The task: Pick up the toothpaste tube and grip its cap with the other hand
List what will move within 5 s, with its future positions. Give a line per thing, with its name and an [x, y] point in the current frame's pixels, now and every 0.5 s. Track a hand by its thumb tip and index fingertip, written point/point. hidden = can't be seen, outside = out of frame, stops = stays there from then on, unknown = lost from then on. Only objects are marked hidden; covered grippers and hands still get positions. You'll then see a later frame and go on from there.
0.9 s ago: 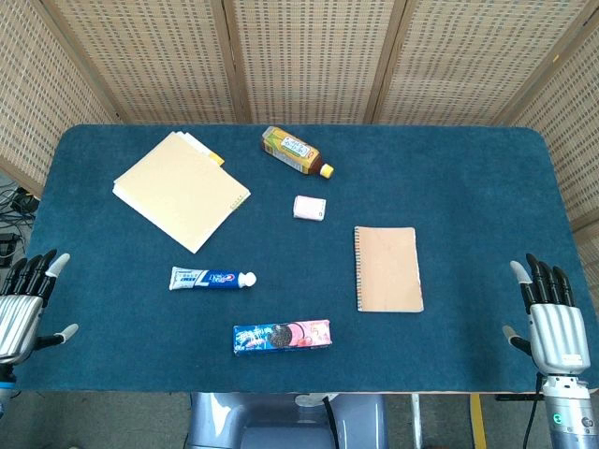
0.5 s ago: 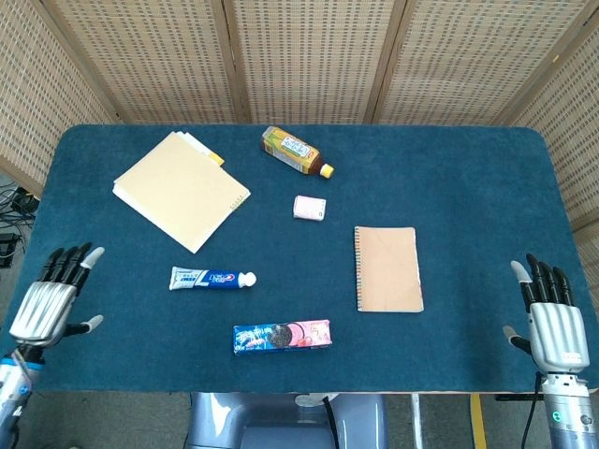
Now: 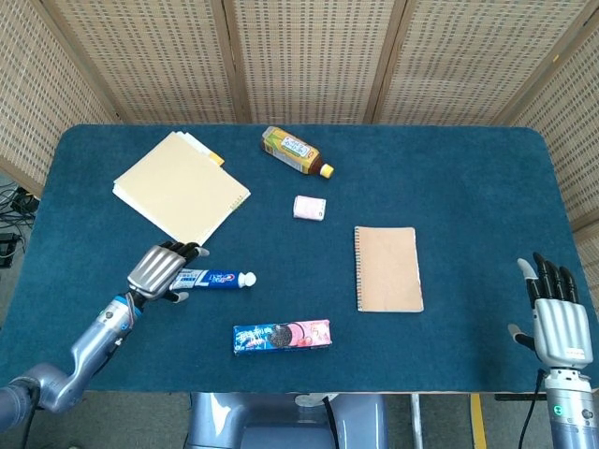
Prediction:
blue and white toothpaste tube: [212, 279] [212, 279] [212, 279] [209, 273] [211, 255] [241, 236] [279, 235] [304, 239] [314, 239] [317, 237] [320, 236]
left robot hand: [187, 295]/[209, 253] [202, 293]/[221, 261] [204, 292]/[218, 268] [203, 283]/[213, 266] [208, 266]/[215, 248] [238, 248]/[244, 228] [277, 246]/[282, 226] [300, 249]/[306, 229] [312, 249]/[317, 229] [315, 247]/[320, 227] [319, 247]/[324, 226]
right robot hand: [510, 326]/[518, 259] [513, 326]/[523, 259] [515, 325]/[526, 258] [512, 323]/[521, 257] [473, 295]/[497, 234] [431, 231]/[451, 176] [373, 191]/[385, 143] [314, 186]/[326, 140] [299, 189]/[314, 145] stops

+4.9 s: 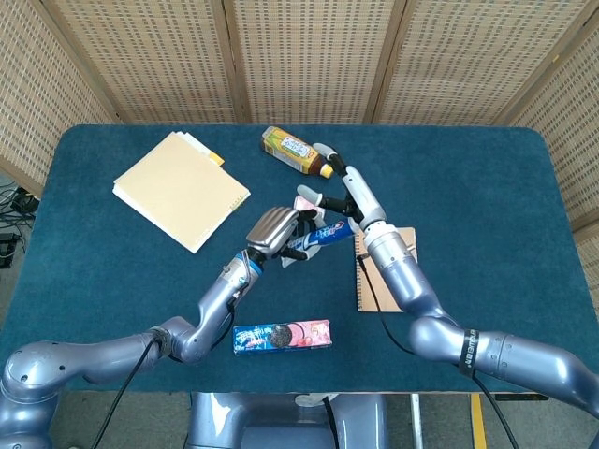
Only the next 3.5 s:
blue and white toothpaste tube: [320, 237] [322, 236] [323, 234] [325, 233] [329, 234] [310, 234] [254, 256] [241, 281]
left robot hand: [319, 247]/[324, 226] [320, 246]/[324, 226] [321, 246]/[326, 225] [323, 244]/[328, 223] [328, 244]/[331, 223] [308, 245]/[312, 224] [250, 265]/[257, 248] [191, 264]/[193, 207]
right robot hand: [298, 188]/[314, 145] [311, 186]/[326, 146] [321, 184]/[335, 146] [321, 186]/[335, 148] [330, 171]/[339, 140] [352, 165]/[363, 132] [405, 197]/[420, 159] [463, 250]/[476, 187]

